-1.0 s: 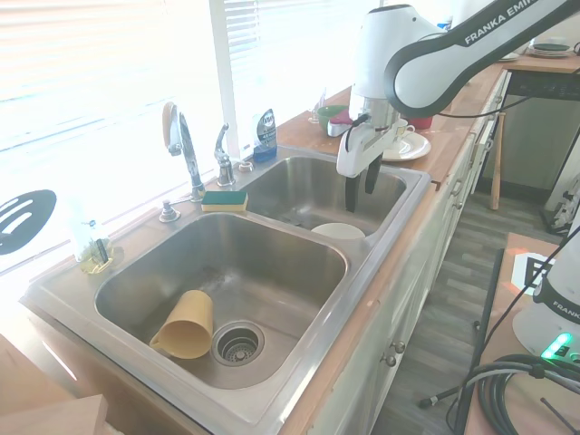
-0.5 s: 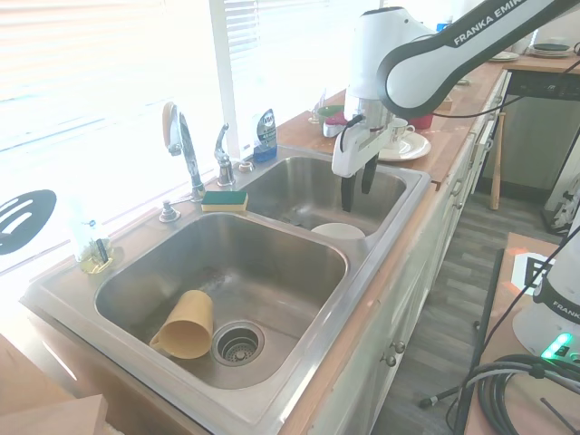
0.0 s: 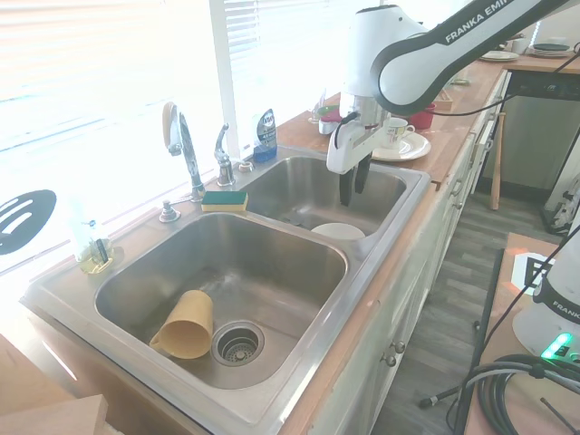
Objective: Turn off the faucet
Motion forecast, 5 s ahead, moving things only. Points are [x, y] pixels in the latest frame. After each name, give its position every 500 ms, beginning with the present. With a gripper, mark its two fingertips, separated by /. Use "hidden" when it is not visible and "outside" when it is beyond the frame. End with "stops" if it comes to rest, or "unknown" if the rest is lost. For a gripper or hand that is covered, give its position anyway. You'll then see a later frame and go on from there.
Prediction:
robot gripper with black fingers: [345, 206]/[359, 193] [314, 187]/[323, 180] [268, 155]/[274, 152] [224, 125]/[227, 123] [214, 121]/[216, 118] [217, 135]/[219, 132] [221, 150]/[222, 147] [224, 150]/[225, 147] [226, 141]/[228, 138] [228, 137]/[230, 134] [235, 140]/[237, 137]

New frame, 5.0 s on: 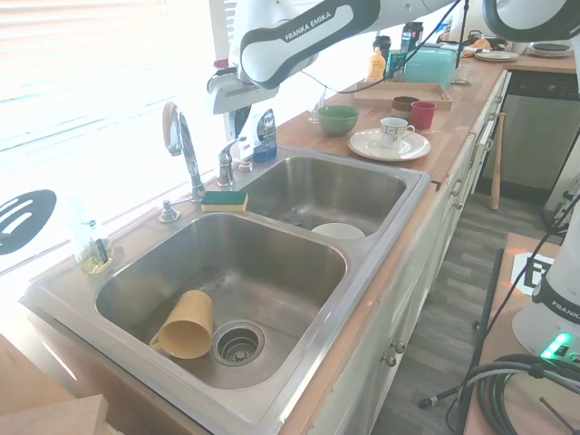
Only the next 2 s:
robot gripper with black fingers: [235, 140]/[237, 137] [248, 153]/[250, 150] [257, 166]/[259, 162] [297, 185]/[298, 181] [349, 200]/[351, 197]

